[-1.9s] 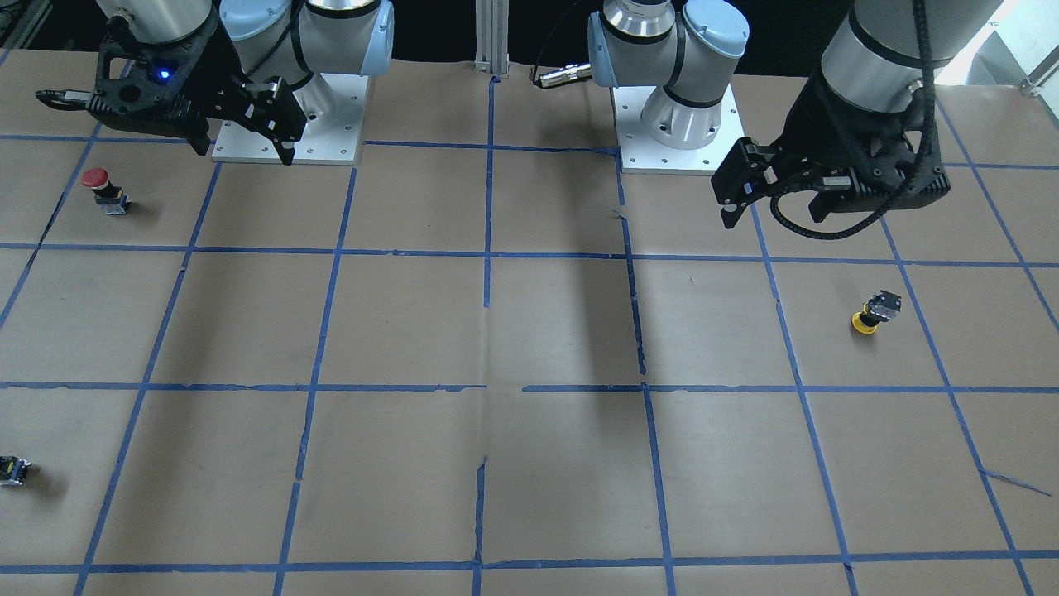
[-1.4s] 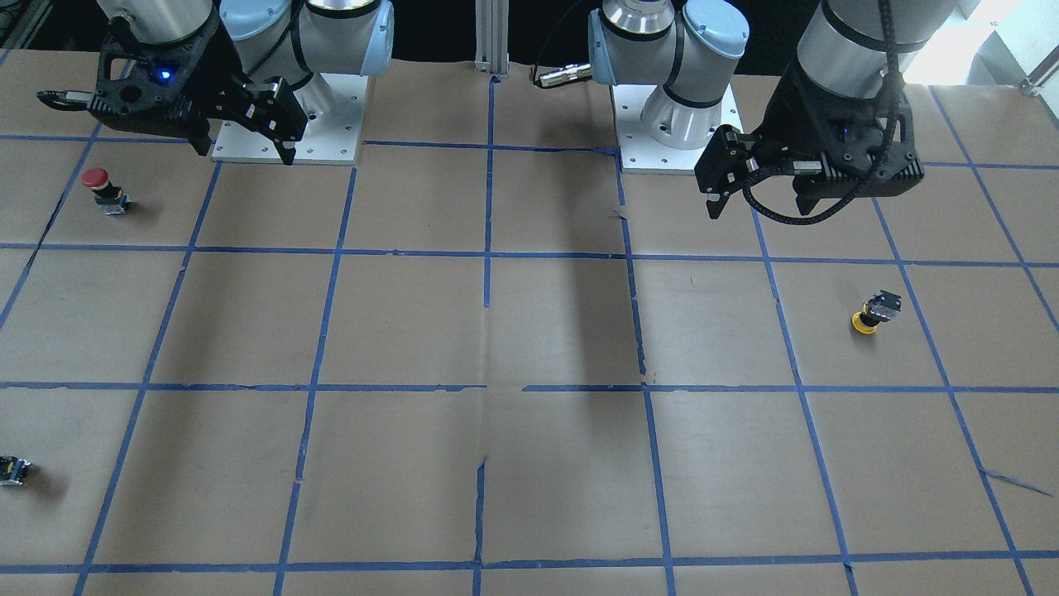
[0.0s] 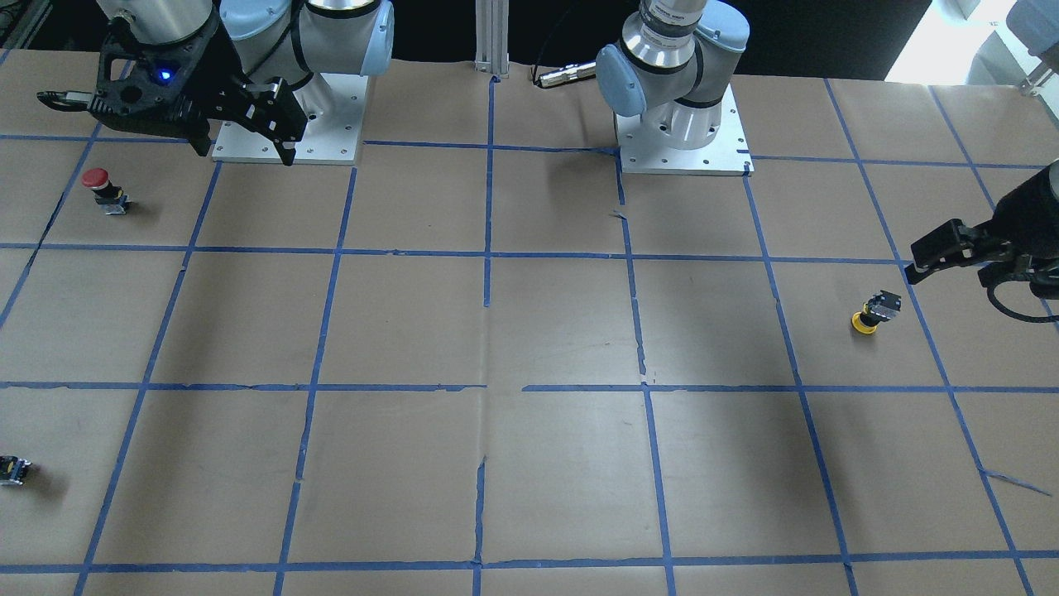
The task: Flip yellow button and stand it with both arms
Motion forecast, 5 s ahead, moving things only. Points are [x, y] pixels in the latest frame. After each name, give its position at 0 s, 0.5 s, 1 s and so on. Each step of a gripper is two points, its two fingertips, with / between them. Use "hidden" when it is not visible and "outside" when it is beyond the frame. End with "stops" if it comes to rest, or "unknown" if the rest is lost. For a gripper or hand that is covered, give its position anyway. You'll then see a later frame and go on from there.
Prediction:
robot's left gripper: [975, 280]/[907, 279] [972, 306]/[908, 297] [934, 316]/[877, 302] [921, 316]/[868, 297] [919, 312]/[869, 292] [915, 312]/[870, 294] [909, 313]/[866, 297] [904, 311]/[864, 299] [898, 312]/[865, 301] [893, 311]/[870, 303] [899, 301]/[875, 293]

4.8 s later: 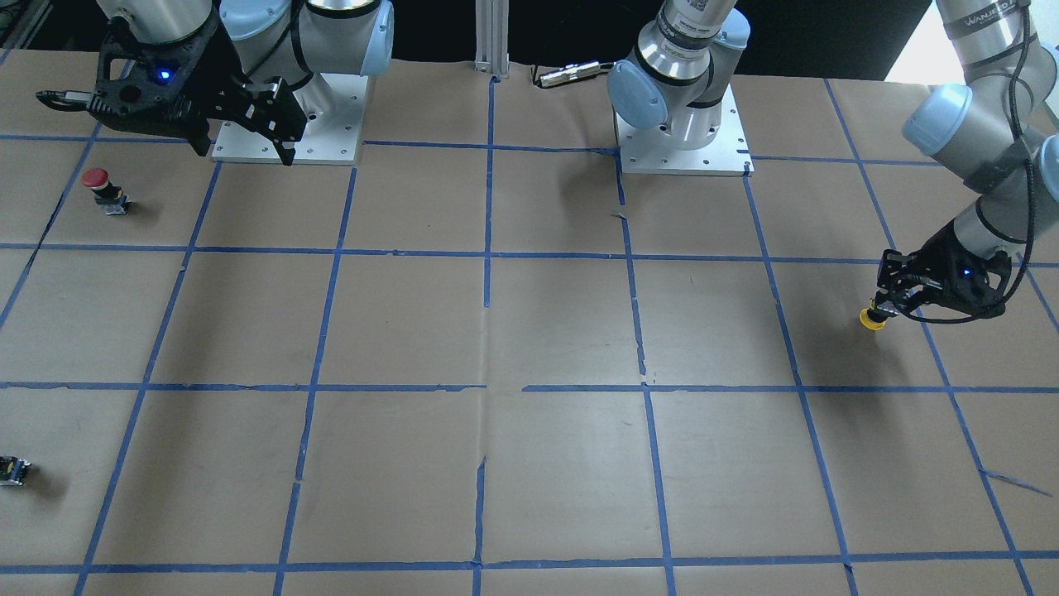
yellow push button: [884, 308] [814, 292] [707, 269] [591, 230] [526, 156] [491, 119] [479, 111] stops
robot's left gripper: [902, 307]/[878, 299] [854, 289]/[831, 278] [731, 282]/[712, 265] [616, 233]/[605, 208] [537, 155]/[534, 125] [516, 126]/[514, 96] [504, 121]/[502, 92] stops
robot's right gripper: [287, 160]/[209, 151] [281, 158]/[202, 152] [273, 150]/[194, 142] [290, 142]/[235, 134] [329, 152]/[319, 121] [331, 191]/[345, 132] [365, 177]/[382, 105] [406, 157]/[416, 87] [424, 152]/[430, 83] [441, 141]/[445, 73] [452, 139]/[453, 70]

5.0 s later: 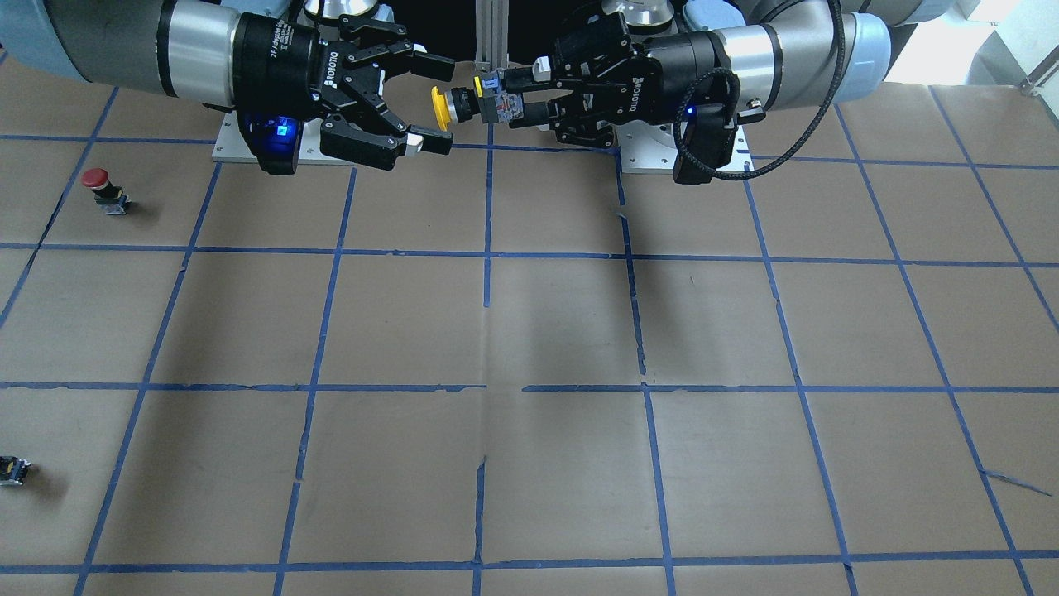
yellow push button: [475, 104] [475, 99] [475, 96] [475, 94] [439, 119] [383, 144] [283, 168] [183, 199] [101, 230] [72, 258] [43, 285]
robot's left gripper: [504, 119]/[501, 89] [504, 118]/[501, 88] [504, 118]/[501, 88] [506, 122]/[503, 81] [534, 142]/[532, 76] [630, 226]/[614, 186] [716, 263]/[675, 253] [792, 229]/[728, 234] [777, 237]/[698, 236] [785, 243]/[707, 241] [790, 250]/[711, 249]
robot's right gripper: [452, 139]/[453, 70] [457, 129]/[459, 74] [462, 110]/[463, 80] [462, 108]/[463, 77] [441, 127]/[442, 98] [378, 153]/[373, 130] [285, 166]/[265, 155] [174, 183]/[146, 184] [105, 225]/[73, 234] [63, 260]/[30, 275] [41, 285]/[14, 305]

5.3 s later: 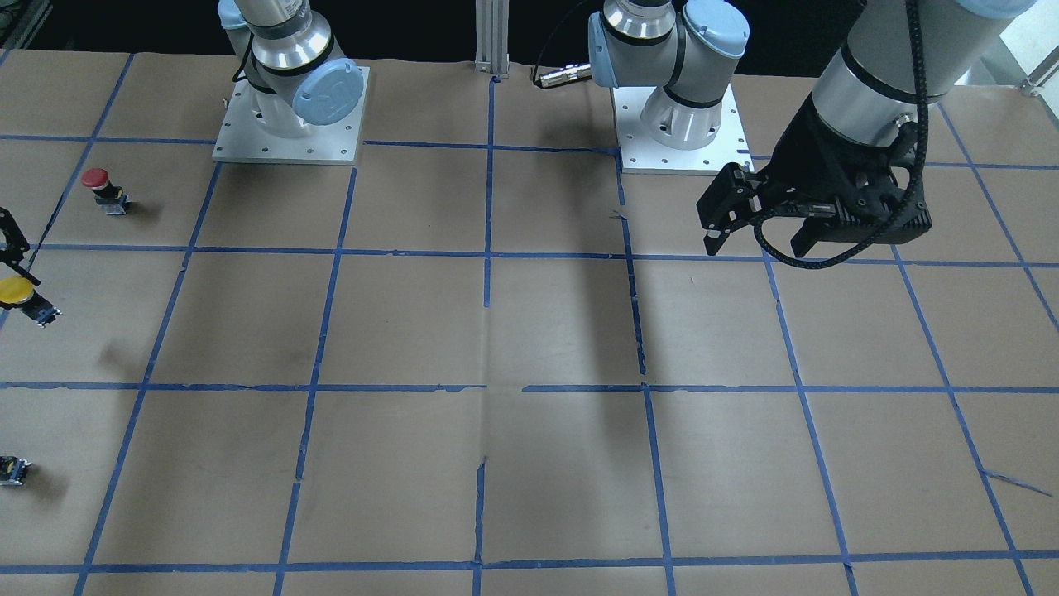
yellow push button: [28, 300] [38, 308] [48, 316] [54, 321] stops
robot's right gripper: [35, 286]/[10, 307] [42, 293]/[21, 315] [50, 301]/[30, 323] [59, 306]/[40, 329] [62, 307]/[43, 330] [63, 296]/[20, 343] [43, 280]/outside [53, 251]/outside [126, 238]/[56, 238] [228, 220]/[158, 207] [280, 174]/[204, 161]

